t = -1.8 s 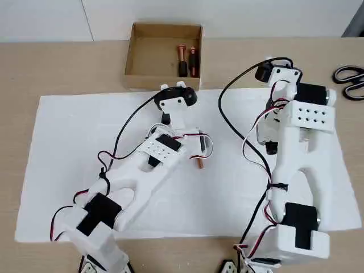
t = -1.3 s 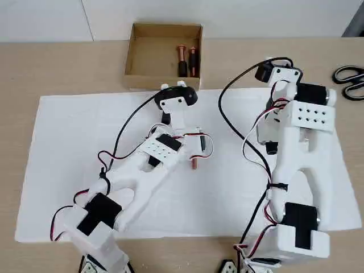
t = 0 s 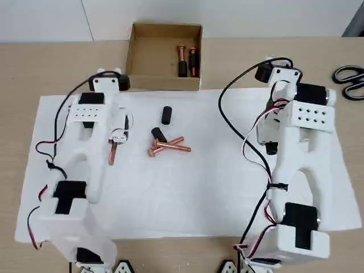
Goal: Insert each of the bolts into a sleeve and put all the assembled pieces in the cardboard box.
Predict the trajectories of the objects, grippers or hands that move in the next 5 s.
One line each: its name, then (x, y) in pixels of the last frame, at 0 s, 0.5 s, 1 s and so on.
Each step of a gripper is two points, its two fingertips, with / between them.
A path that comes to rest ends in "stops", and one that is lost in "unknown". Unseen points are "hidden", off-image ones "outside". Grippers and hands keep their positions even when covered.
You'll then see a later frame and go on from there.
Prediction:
copper bolt: (115, 147) (117, 154) (113, 144) (104, 139) (107, 138) (120, 134) (132, 130) (149, 125) (166, 121) (172, 119) (177, 125)
black sleeve: (272, 146) (272, 147) (272, 150) hidden hidden hidden (214, 148) (204, 151) (190, 155) (189, 155) (187, 157)
left gripper: (113, 136)/(121, 138) (114, 144)/(121, 145) (110, 134)/(117, 134) (101, 128)/(109, 129) (104, 128)/(112, 129) (115, 127)/(124, 127) (126, 125)/(136, 126) (143, 122)/(154, 122) (161, 117)/(173, 117) (165, 114)/(178, 114) (172, 120)/(184, 120)
right gripper: (266, 143)/(278, 145) (266, 144)/(278, 146) (266, 147)/(278, 149) (259, 152)/(273, 151) (244, 152)/(259, 150) (228, 149)/(243, 148) (211, 147)/(227, 146) (195, 149)/(211, 147) (181, 153)/(197, 149) (180, 153)/(196, 149) (177, 155)/(192, 150)

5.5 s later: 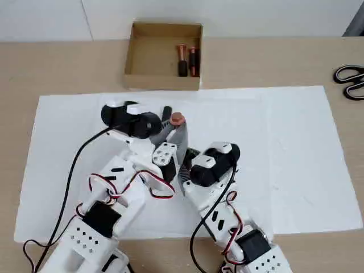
copper bolt: (177, 126) (179, 129) (180, 135) (180, 142) (181, 143) (182, 145) (183, 149) (185, 152) (197, 146) (227, 127) hidden
black sleeve: (187, 157) (187, 157) (187, 157) hidden hidden hidden hidden (187, 158) (199, 151) (227, 133) hidden
left gripper: (171, 122)/(184, 122) (173, 124)/(186, 125) (175, 131)/(187, 131) (175, 139)/(187, 139) (175, 140)/(187, 140) (174, 139)/(188, 140) (169, 136)/(187, 138) (164, 133)/(186, 136) (119, 134)/(141, 133) (79, 151)/(101, 146) (87, 156)/(108, 152)
right gripper: (177, 155)/(192, 150) (177, 155)/(193, 150) (177, 155)/(193, 150) (177, 155)/(193, 150) (177, 155)/(192, 150) (177, 155)/(193, 150) (177, 155)/(193, 150) (177, 155)/(193, 150) (189, 147)/(205, 142) (218, 127)/(235, 124) (196, 79)/(211, 74)

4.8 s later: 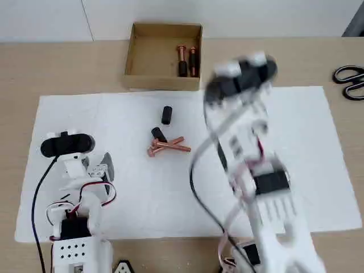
copper bolt: hidden (177, 40) hidden hidden hidden hidden hidden hidden (175, 62) stops
right gripper: (206, 93)/(222, 88) (180, 57)/(194, 53) (161, 46)/(173, 42) (156, 51)/(168, 47) (155, 52)/(168, 48) (155, 49)/(175, 43) (155, 47)/(182, 39) (160, 53)/(184, 46) (170, 61)/(193, 55) (182, 71)/(206, 65) (190, 105)/(213, 98)

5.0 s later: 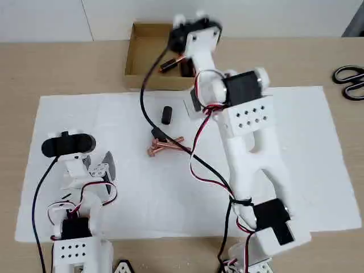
black sleeve: (167, 115) (167, 115) (167, 115) (167, 116) (166, 117) (167, 117) (177, 119) (199, 124) (224, 133) (224, 146) (222, 154)
right gripper: (190, 105)/(213, 98) (189, 111)/(210, 105) (165, 117)/(184, 110) (160, 119)/(179, 112) (158, 121)/(174, 115) (161, 120)/(174, 115) (171, 120)/(183, 116) (193, 124)/(205, 120) (218, 131)/(230, 129) (217, 139)/(233, 138) (215, 145)/(233, 145)

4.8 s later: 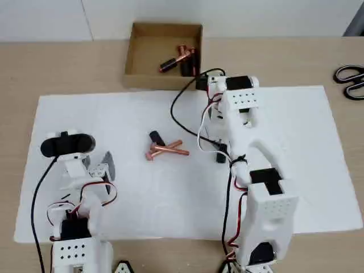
black sleeve: (222, 154) (223, 154) (224, 155) (223, 155) (223, 155) (222, 155) (222, 154) (223, 152) (224, 148) (235, 126) (245, 129)
left gripper: (89, 155)/(109, 151) (89, 155)/(109, 151) (89, 155)/(109, 151) (89, 155)/(109, 151) (89, 155)/(109, 151) (89, 155)/(109, 151) (89, 155)/(109, 151) (89, 155)/(109, 151) (89, 155)/(109, 151) (89, 155)/(109, 152) (80, 153)/(102, 150)
right gripper: (215, 144)/(233, 143) (214, 148)/(234, 147) (213, 151)/(234, 151) (215, 158)/(234, 156) (216, 160)/(232, 158) (216, 158)/(229, 158) (216, 158)/(229, 157) (217, 155)/(229, 154) (217, 150)/(230, 150) (229, 127)/(241, 125) (238, 130)/(252, 129)

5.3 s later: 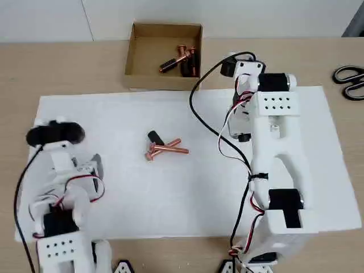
black sleeve: (245, 135) (253, 137) (252, 138) stops
black sleeve: (156, 139) (156, 139) hidden hidden hidden hidden hidden (156, 139) (156, 137) (157, 130) (157, 127)
copper bolt: (169, 148) (169, 148) hidden hidden hidden hidden hidden (169, 148) (169, 147) (166, 142) (164, 140)
left gripper: (75, 157)/(97, 154) (84, 139)/(108, 135) (113, 141)/(136, 134) (143, 142)/(163, 132) (160, 145)/(179, 133) (159, 149)/(177, 137) (158, 153)/(175, 142) (158, 155)/(175, 144) (162, 153)/(176, 144) (162, 147)/(172, 141) (161, 143)/(169, 139)
right gripper: (238, 136)/(251, 135) (246, 138)/(259, 138) (245, 139)/(258, 138) stops

